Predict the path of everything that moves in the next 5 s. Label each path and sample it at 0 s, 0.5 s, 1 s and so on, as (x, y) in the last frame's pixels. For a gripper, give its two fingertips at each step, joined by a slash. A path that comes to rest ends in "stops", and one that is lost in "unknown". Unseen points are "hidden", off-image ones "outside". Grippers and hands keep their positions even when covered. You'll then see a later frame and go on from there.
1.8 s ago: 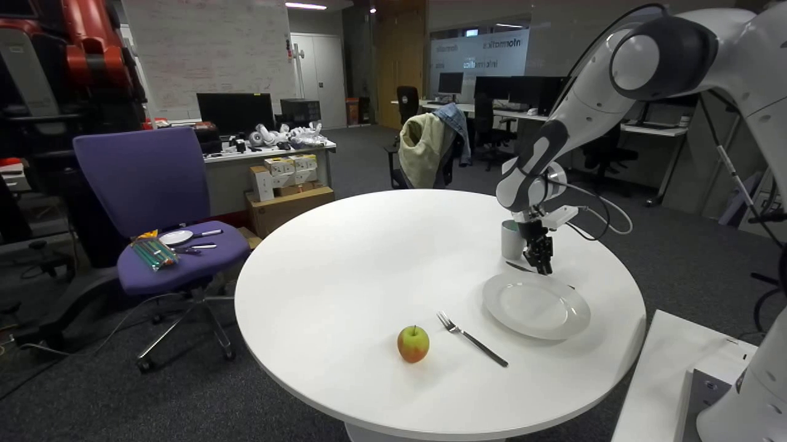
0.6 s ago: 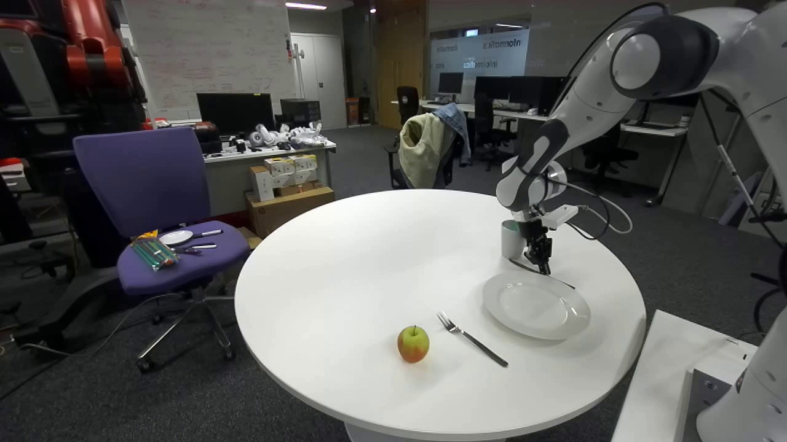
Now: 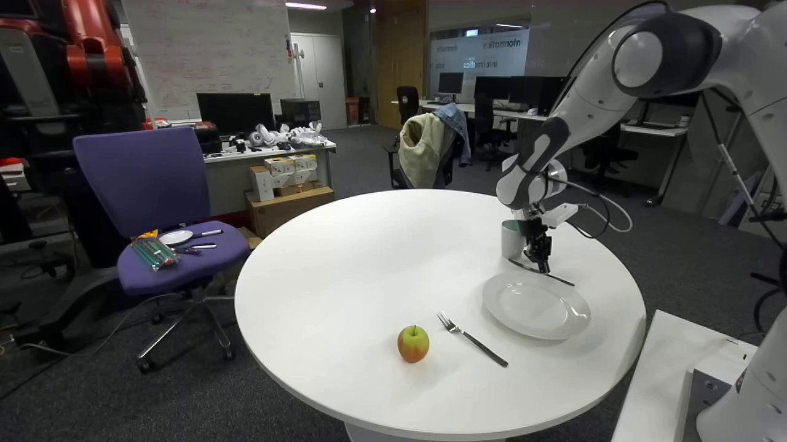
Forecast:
gripper: (547, 272)/(546, 273) (546, 262)/(545, 263) (549, 256)/(542, 263) (555, 256)/(552, 263) (552, 257)/(549, 264) (543, 257)/(539, 264) (542, 253)/(535, 265) (541, 248)/(533, 261) (542, 248)/(534, 260) (542, 249)/(534, 262) (543, 257)/(536, 270)

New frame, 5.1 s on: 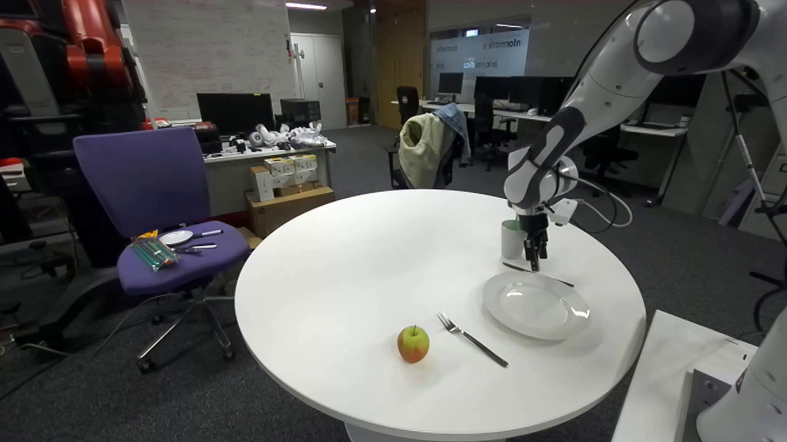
gripper: (544, 258)/(537, 270) (548, 262)/(544, 269) (554, 272)/(551, 280) (559, 276)/(556, 283) (561, 278)/(560, 280) (561, 277)/(560, 279) (562, 275)/(561, 278) (564, 269)/(563, 272) (565, 273)/(564, 276) (562, 281)/(561, 283) (558, 292)/(557, 294)

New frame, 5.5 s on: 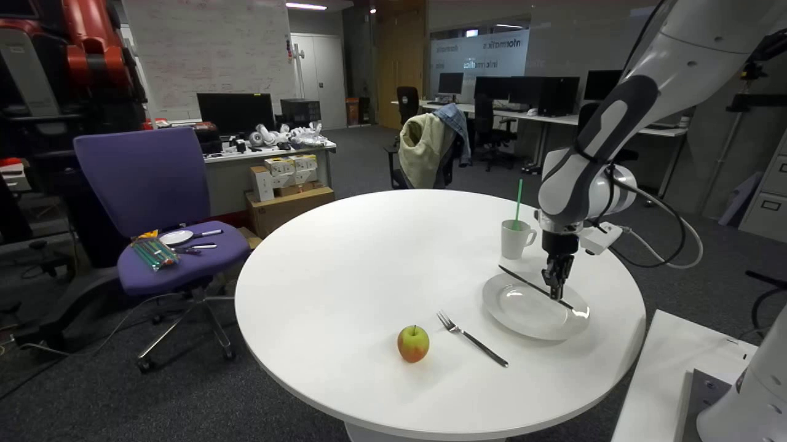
gripper: (557, 297)/(555, 299) (561, 305)/(559, 307) (564, 309)/(562, 311) (562, 309)/(560, 311) (561, 308)/(559, 310) (560, 308)/(559, 310) (559, 306)/(557, 310) (562, 296)/(552, 309) (562, 278)/(551, 294) (552, 284)/(544, 301) (552, 285)/(544, 301)

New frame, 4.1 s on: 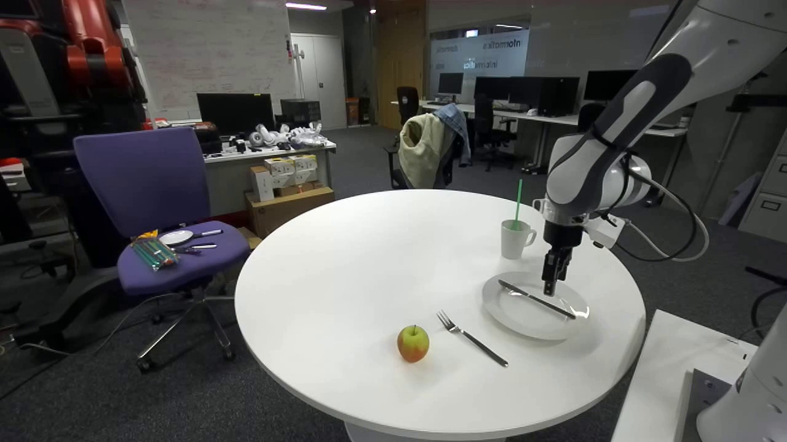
gripper: (559, 279)/(549, 295) (552, 285)/(544, 301) (552, 285)/(544, 302) (535, 296)/(525, 313) (509, 320)/(492, 339) (502, 323)/(480, 341) (492, 318)/(470, 336) (482, 323)/(460, 341) (477, 332)/(458, 348) (472, 341)/(465, 347) (471, 343)/(466, 347)

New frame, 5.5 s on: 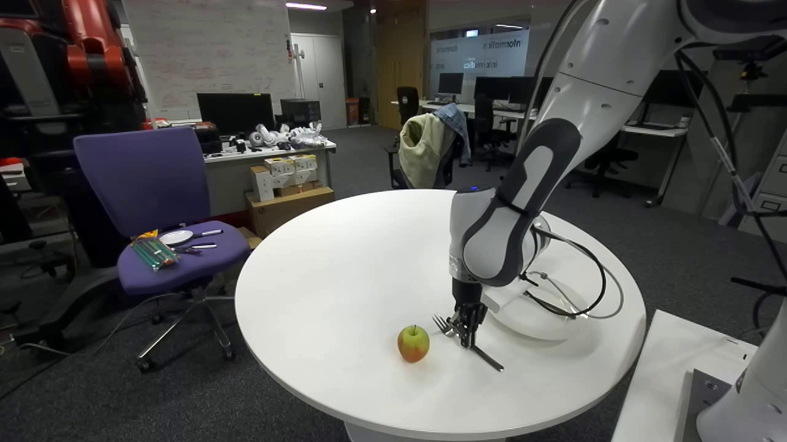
metal fork: (469, 344) (478, 343) (494, 322) (512, 309) (527, 300) (534, 296) (534, 297) (533, 298) stops
gripper: (469, 343)/(466, 346) (478, 343)/(475, 346) (496, 321)/(493, 324) (513, 309)/(511, 312) (527, 299)/(525, 302) (534, 294)/(531, 297) (534, 294)/(532, 296) (533, 296)/(531, 299) (532, 300)/(530, 302) stops

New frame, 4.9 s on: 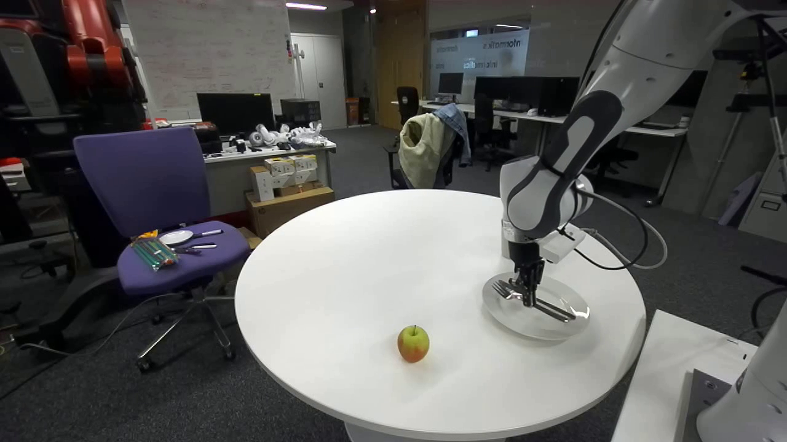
gripper: (531, 303)/(529, 306) (530, 305)/(527, 307) (531, 306)/(529, 308) (530, 305)/(527, 307) (528, 307)/(526, 309) (528, 306)/(525, 308) (527, 303)/(522, 308) (524, 301)/(520, 305) (520, 298)/(517, 301) (523, 291)/(523, 292) (535, 270)/(527, 283)

